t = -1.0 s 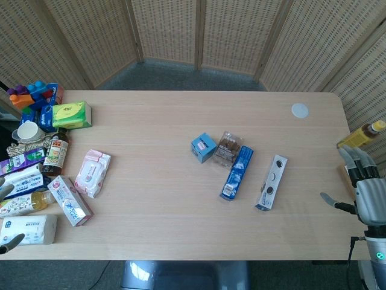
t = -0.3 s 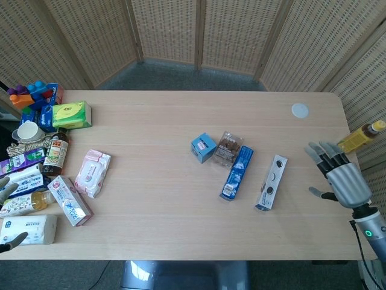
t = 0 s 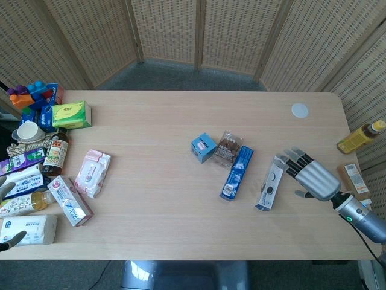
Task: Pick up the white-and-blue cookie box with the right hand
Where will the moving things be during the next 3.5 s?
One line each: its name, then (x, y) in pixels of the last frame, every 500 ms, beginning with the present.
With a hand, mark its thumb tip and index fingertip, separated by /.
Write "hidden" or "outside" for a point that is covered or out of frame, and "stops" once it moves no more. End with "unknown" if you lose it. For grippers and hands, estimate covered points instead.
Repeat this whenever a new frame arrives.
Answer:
white-and-blue cookie box: (271, 183) (271, 183) (271, 183) (280, 188) (287, 192) (283, 192) (272, 188) (261, 182)
right robot hand: (296, 192)/(274, 161) (291, 199)/(262, 175) (291, 201)/(260, 181) (290, 203)/(270, 195) (291, 203)/(275, 196) (289, 203)/(271, 193) (281, 202)/(261, 190) (272, 198)/(252, 186)

